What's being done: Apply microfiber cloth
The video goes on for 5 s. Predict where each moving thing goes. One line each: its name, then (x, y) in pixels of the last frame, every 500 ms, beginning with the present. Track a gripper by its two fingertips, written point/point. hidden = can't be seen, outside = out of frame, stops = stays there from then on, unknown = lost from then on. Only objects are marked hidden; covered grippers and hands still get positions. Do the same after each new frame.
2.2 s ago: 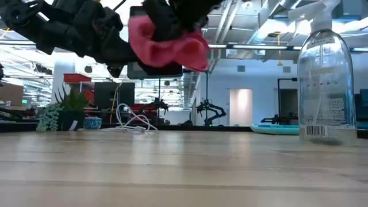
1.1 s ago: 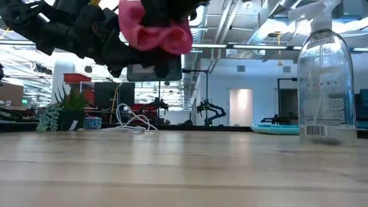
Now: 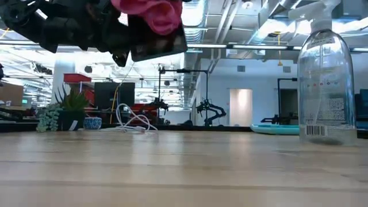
tablet with teal case: (156, 25) (154, 25) (156, 28) (157, 35) (158, 34) (157, 33) (157, 32) (157, 29) (158, 23) (158, 17) (159, 19)
pink microfiber cloth: (148, 6) (149, 24) (152, 17) (170, 18) (168, 28) (165, 31) (164, 31) (167, 32) (177, 33) (169, 44) (180, 30)
left gripper: (147, 38)/(145, 40) (146, 38)/(144, 40) (147, 41)/(145, 43) (148, 48)/(145, 50) (148, 46)/(145, 48) (147, 45)/(145, 46) (146, 44)/(144, 45) (147, 41)/(144, 42) (148, 35)/(146, 36) (148, 28)/(145, 30) (149, 31)/(147, 32)
right gripper: (138, 0)/(144, 2) (137, 17)/(142, 18) (140, 8)/(146, 10) (154, 12)/(159, 14) (152, 23)/(158, 24) (150, 26)/(156, 28) (149, 27)/(155, 28) (152, 29)/(158, 30) (160, 31)/(166, 32) (152, 42)/(158, 43) (162, 24)/(168, 25)

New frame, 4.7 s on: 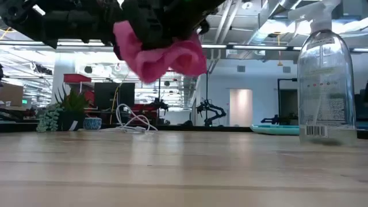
tablet with teal case: (158, 15) (160, 22) (160, 27) (159, 28) (159, 30) (160, 32) (159, 33) (160, 33) (160, 33) (160, 34) (162, 37)
pink microfiber cloth: (161, 51) (193, 17) (174, 6) (164, 17) (171, 22) (188, 23) (204, 7) (186, 11) (177, 35) (177, 29) (172, 44)
left gripper: (147, 26)/(145, 28) (150, 34)/(148, 36) (149, 38)/(147, 39) (149, 39)/(146, 41) (148, 39)/(146, 41) (148, 40)/(146, 42) (148, 41)/(146, 43) (148, 40)/(146, 42) (148, 40)/(146, 42) (149, 42)/(147, 43) (148, 44)/(146, 46)
right gripper: (144, 49)/(149, 49) (174, 8)/(180, 9) outside (147, 24)/(152, 25) (155, 19)/(161, 20) (170, 20)/(176, 21) outside outside (160, 32)/(166, 33) (167, 15)/(172, 16) (163, 31)/(169, 32)

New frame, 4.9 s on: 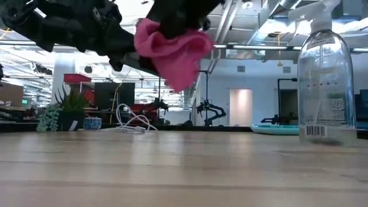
pink microfiber cloth: (173, 51) (168, 20) (167, 22) (172, 28) (177, 28) (185, 30) (195, 33) (189, 41) (195, 5) stops
right gripper: (164, 37)/(170, 38) (159, 7)/(164, 9) (158, 8)/(164, 9) (162, 11)/(168, 13) (168, 9)/(173, 10) (173, 15)/(179, 16) (178, 24)/(184, 24) (174, 34)/(180, 34) outside outside outside

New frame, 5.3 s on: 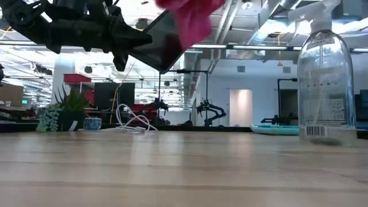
tablet with teal case: (166, 39) (166, 39) (163, 55) (152, 92) (145, 94) (119, 64) (97, 51) (99, 55) (90, 60) (84, 65) (103, 79)
pink microfiber cloth: (190, 10) (176, 31) (188, 43) (195, 92) (197, 127) (190, 131) stops
left gripper: (152, 40)/(149, 41) (153, 40)/(150, 42) (151, 55)/(148, 56) (140, 88)/(137, 89) (129, 90)/(125, 90) (95, 68)/(90, 75) (78, 55)/(81, 66) (79, 58)/(81, 68) (80, 59)/(82, 69) (87, 56)/(85, 69) (103, 57)/(92, 72)
right gripper: outside (164, 15)/(170, 16) (174, 31)/(180, 32) (187, 74)/(192, 75) (194, 82)/(198, 85) (184, 38)/(190, 52) (151, 16)/(164, 33) (136, 24)/(157, 42) (123, 45)/(139, 62) (128, 55)/(135, 65) (152, 67)/(155, 73)

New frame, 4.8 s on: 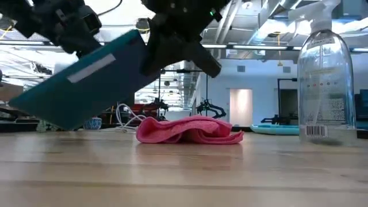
tablet with teal case: (87, 80) (127, 79) (160, 78) (163, 80) (164, 81) (159, 76) (149, 69) (144, 65) (144, 66) (140, 66) (125, 55)
left gripper: (97, 58)/(87, 76) (113, 56)/(99, 65) (128, 56)/(111, 57) (138, 67)/(128, 61) (148, 83)/(145, 72) (152, 93)/(149, 86) (145, 82)/(143, 79) (141, 76)/(139, 73) (142, 75)/(140, 72) (139, 74)/(137, 71) (125, 61)/(123, 59)
right gripper: (140, 68)/(144, 75) (168, 64)/(171, 70) (191, 61)/(192, 66) (193, 62)/(193, 68) (193, 62)/(194, 68) (189, 57)/(190, 62) (176, 45)/(176, 50) (167, 38)/(166, 42) (174, 34)/(171, 41) outside outside

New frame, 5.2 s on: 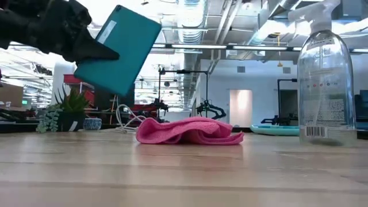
tablet with teal case: (118, 51) (136, 52) (155, 69) (161, 75) (162, 74) (162, 74) (163, 74) (172, 53) stops
clear spray bottle: (325, 75) (325, 75) (325, 75) (325, 75) (323, 74) (315, 67) (300, 51) (342, 28) (339, 34) (336, 41) (333, 47)
left gripper: (120, 56)/(117, 55) (137, 58)/(135, 57) (156, 76)/(153, 74) (161, 83)/(159, 80) (162, 81)/(160, 79) (163, 80)/(161, 77) (163, 79)/(161, 76) (173, 60)/(171, 59) (174, 60)/(172, 59) stops
right gripper: outside outside (333, 0)/(344, 6) (316, 4)/(330, 11) (300, 20)/(323, 16) (289, 29)/(315, 21) (284, 12)/(305, 7) outside outside outside outside

